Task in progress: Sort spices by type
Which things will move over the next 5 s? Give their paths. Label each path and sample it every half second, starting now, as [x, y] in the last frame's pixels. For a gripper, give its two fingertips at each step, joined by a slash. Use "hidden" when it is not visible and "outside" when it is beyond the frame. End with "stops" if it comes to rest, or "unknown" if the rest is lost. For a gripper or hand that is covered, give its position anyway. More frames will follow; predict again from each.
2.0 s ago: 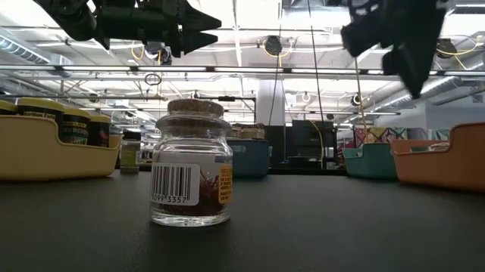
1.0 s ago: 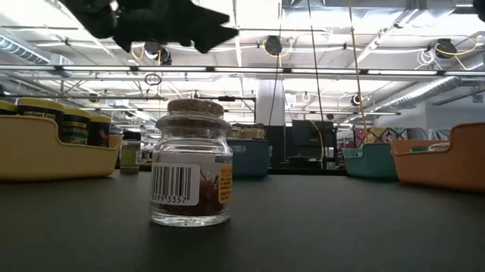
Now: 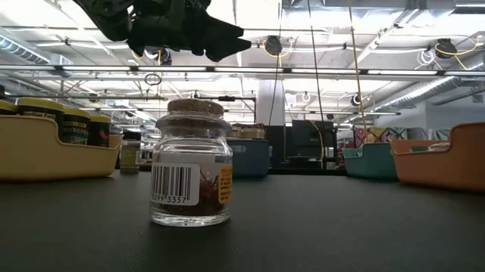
glass saffron jar with cork lid: hidden hidden hidden [458, 76] [430, 76] [438, 97] [445, 118] [449, 137] [434, 145] hidden hidden
left gripper: [244, 31]/[252, 44] [244, 35]/[251, 47] [243, 37]/[250, 48] [243, 37]/[250, 48] [243, 37]/[250, 48] [243, 39]/[250, 50] [243, 40]/[250, 51] [242, 42]/[249, 52] [242, 42]/[249, 52] [242, 42]/[249, 53] [237, 42]/[247, 55]
right gripper: outside outside [456, 23]/[461, 20] [453, 69]/[462, 65] [424, 73]/[433, 68] [431, 94]/[442, 89] [438, 115]/[450, 110] [441, 133]/[453, 129] [427, 143]/[440, 138] [422, 155]/[435, 148] [409, 144]/[423, 141]

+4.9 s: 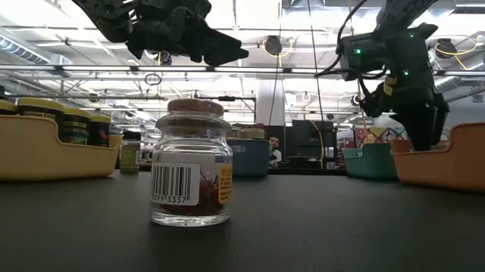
left gripper: [242, 42]/[249, 54] [219, 42]/[236, 59] [197, 43]/[223, 64] [159, 52]/[192, 72] [125, 64]/[151, 79] [183, 51]/[170, 59] [194, 63]/[175, 53] [194, 63]/[175, 51] [187, 43]/[186, 49] [183, 16]/[194, 41] [183, 7]/[197, 35]
right gripper: [421, 155]/[436, 148] [364, 103]/[370, 114] [307, 51]/[305, 79] [245, 25]/[242, 66] [184, 28]/[194, 76] [164, 7]/[183, 53] [172, 27]/[190, 70] [182, 27]/[189, 70] [190, 19]/[181, 55] [192, 14]/[174, 40] [189, 37]/[203, 22]

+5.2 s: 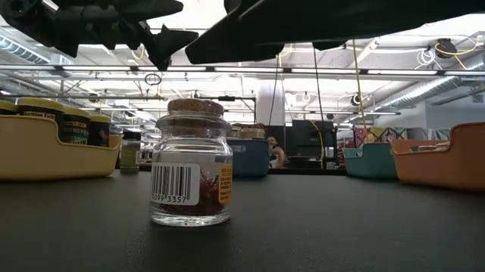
glass saffron jar with cork lid: [192, 163] [192, 163] [188, 163] [188, 163] [180, 91] [297, 39] [408, 97] [446, 120] [448, 138] hidden [439, 135]
left gripper: [183, 6]/[199, 34] [183, 9]/[199, 35] [180, 13]/[197, 39] [178, 14]/[196, 39] [178, 14]/[196, 39] [178, 17]/[196, 41] [177, 22]/[196, 46] [177, 22]/[196, 46] [176, 26]/[194, 51] stops
right gripper: [186, 54]/[224, 15] [213, 125]/[195, 99] [190, 146]/[194, 112] [162, 128]/[186, 116] [161, 64]/[182, 63] [282, 28]/[305, 26] [390, 97]/[413, 90] [425, 121]/[451, 113] [429, 138]/[453, 131] [427, 149]/[452, 141] [421, 144]/[446, 136]

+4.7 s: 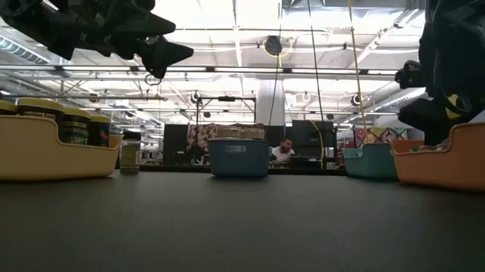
right gripper: [427, 153]/[452, 145] [418, 138]/[442, 130] [430, 140]/[454, 133] [443, 142]/[466, 136] [450, 142]/[472, 136] [445, 143]/[469, 138] [455, 150]/[477, 145] [458, 156]/[480, 152] [453, 162]/[479, 159] [449, 155]/[480, 152] [435, 136]/[466, 132]

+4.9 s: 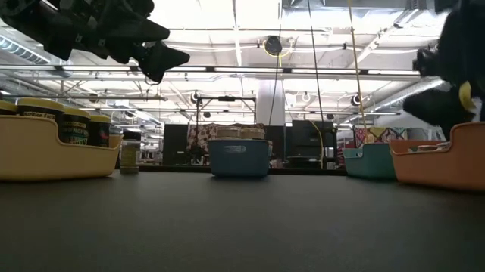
spice bottle with black cap: [130, 153] [130, 153] [130, 153] [130, 153] [130, 153] [130, 153] [130, 153] [130, 153] [130, 153] [130, 153] [135, 142]
left gripper: [170, 33]/[190, 57] [170, 33]/[190, 57] [169, 37]/[184, 54] [170, 76]/[162, 66] [161, 69]/[153, 57] [145, 59]/[152, 52] [135, 95]/[148, 92] [130, 124]/[144, 122] [127, 135]/[141, 135] [126, 138]/[139, 138] [131, 130]/[143, 130]
right gripper: [448, 146]/[480, 142] [384, 96]/[410, 94] [330, 61]/[348, 66] [304, 28]/[311, 42] [267, 3]/[269, 23] [230, 20]/[230, 35] [222, 47]/[221, 55] [225, 68]/[225, 72] [234, 83]/[235, 86] [247, 88]/[248, 91] [272, 74]/[274, 77]

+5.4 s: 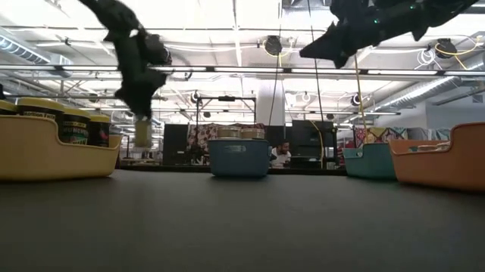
spice bottle with black cap: [143, 128] [206, 113] [269, 99] [307, 88] [309, 83] [311, 79] [313, 79] [311, 78] [311, 66] [312, 54] [294, 53]
left gripper: [139, 117]/[149, 118] [199, 104]/[208, 102] [259, 92]/[268, 86] [295, 82]/[304, 74] [297, 78]/[305, 69] [298, 73]/[307, 64] [300, 73]/[309, 64] [296, 75]/[306, 62] [262, 56]/[275, 58] [229, 37]/[245, 54] [245, 30]/[250, 47]
right gripper: [299, 52]/[301, 56] [313, 67]/[315, 70] [327, 82]/[330, 85] [330, 88]/[334, 90] [317, 81]/[322, 81] [303, 74]/[311, 72] [297, 76]/[306, 72] [296, 77]/[305, 72] [298, 62]/[306, 62] [300, 47]/[307, 53] [283, 44]/[289, 50]

